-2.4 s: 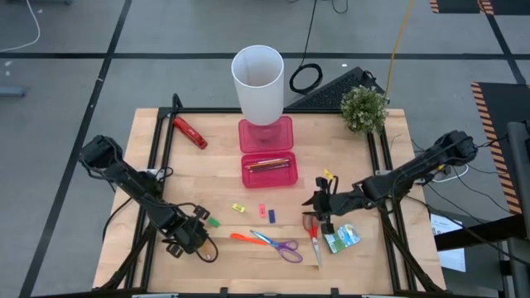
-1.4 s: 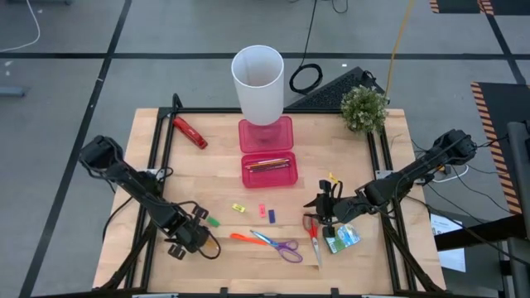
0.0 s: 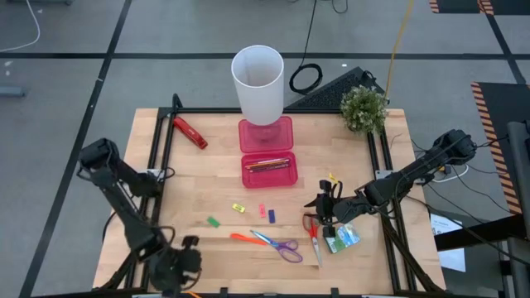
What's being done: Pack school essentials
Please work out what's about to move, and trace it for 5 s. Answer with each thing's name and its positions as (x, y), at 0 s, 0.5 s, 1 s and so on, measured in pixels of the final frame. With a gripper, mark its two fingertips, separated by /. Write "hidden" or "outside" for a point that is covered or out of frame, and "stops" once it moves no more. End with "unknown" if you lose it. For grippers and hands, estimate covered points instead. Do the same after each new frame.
robot's left gripper: (201, 271)/(197, 282) (205, 284)/(199, 296) outside (204, 292)/outside (201, 291)/(198, 296) (200, 296)/(199, 296) (203, 272)/(203, 274) (226, 219)/(226, 221) (263, 165)/(263, 167) (281, 152)/(281, 154) (277, 156)/(278, 159)
robot's right gripper: (305, 214)/(304, 207) (305, 214)/(304, 207) (304, 214)/(304, 207) (304, 214)/(304, 207) (304, 214)/(304, 207) (304, 214)/(304, 207) (305, 214)/(304, 207) (305, 214)/(305, 207) (311, 207)/(310, 200) (317, 204)/(316, 197) (319, 202)/(318, 195)

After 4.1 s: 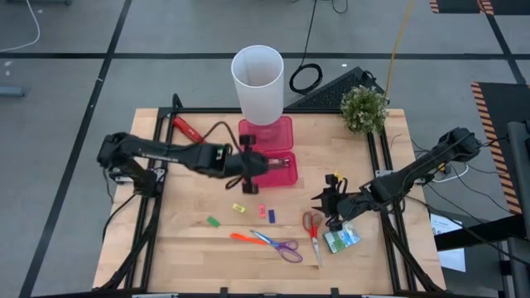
robot's left gripper: (266, 160)/(266, 161) (281, 153)/(281, 154) (277, 156)/(277, 159) (278, 157)/(279, 164) (250, 165)/(250, 168) (238, 180)/(239, 183) (235, 193)/(235, 196) (235, 196)/(235, 199) stops
robot's right gripper: (312, 206)/(312, 199) (318, 203)/(317, 196) (319, 202)/(318, 195) (307, 208)/(306, 201) (281, 220)/(281, 209) (257, 234)/(257, 221) (252, 246)/(251, 234) (252, 247)/(252, 238) (253, 244)/(252, 237) (252, 240)/(252, 238) (250, 238)/(250, 236)

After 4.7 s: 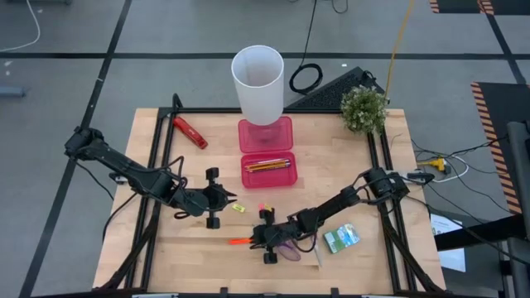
orange pen: (248, 241) (253, 226) (258, 212) (262, 193) (263, 173) (263, 165) (264, 164) (264, 163) (266, 161) stops
robot's right gripper: (252, 240)/(252, 238) (253, 236)/(252, 234) (265, 214)/(264, 213) (269, 193)/(269, 192) (268, 172)/(268, 171) (268, 164)/(268, 163) (270, 163)/(270, 161) (271, 163)/(271, 162) (271, 161)/(271, 158) (275, 172)/(275, 165) (288, 190)/(289, 181)

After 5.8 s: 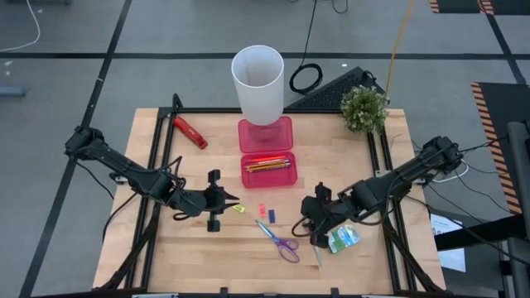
purple-handled scissors: (280, 243) (280, 243) (280, 243) (280, 243) (280, 243) (280, 242) (279, 241) (281, 236) (286, 224) stops
robot's right gripper: (303, 225)/(304, 216) (298, 241)/(299, 232) (294, 256)/(294, 246) (291, 257)/(291, 248) (290, 255)/(290, 246) (293, 250)/(294, 242) (295, 246)/(295, 243) (297, 243)/(297, 240) (301, 209)/(301, 208) (294, 225)/(294, 219) (297, 235)/(297, 225)

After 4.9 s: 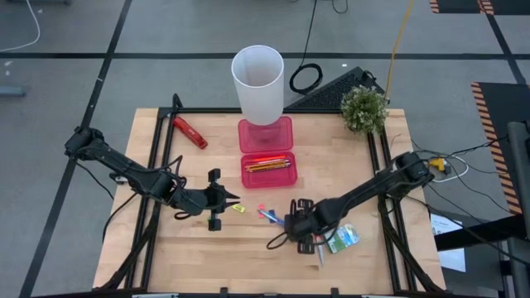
purple-handled scissors: (286, 224) (286, 224) (284, 224) (282, 218) (277, 204) (274, 181) (266, 162) (269, 166) (271, 171) stops
robot's right gripper: (297, 235)/(297, 225) (296, 232)/(297, 223) (299, 228)/(300, 225) (296, 225)/(296, 221) (290, 207)/(290, 204) (287, 186)/(287, 182) (279, 163)/(279, 160) (280, 168)/(280, 165) (282, 168)/(281, 163) (283, 171)/(283, 163) (310, 205)/(312, 196)

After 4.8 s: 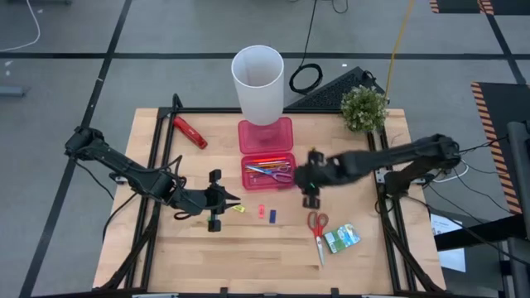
red-handled scissors: (318, 234) (318, 234) (318, 234) (318, 234) (318, 234) (318, 234) (316, 234) (311, 232) (306, 226) (295, 210) (274, 180)
robot's right gripper: (298, 186)/(300, 177) (317, 221)/(317, 212) (320, 222)/(317, 214) (321, 219)/(315, 214) (321, 221)/(312, 216) (322, 221)/(312, 217) (318, 220)/(315, 218) (316, 219)/(313, 217) (312, 217)/(309, 214) (304, 207)/(301, 204) (285, 179)/(284, 175)

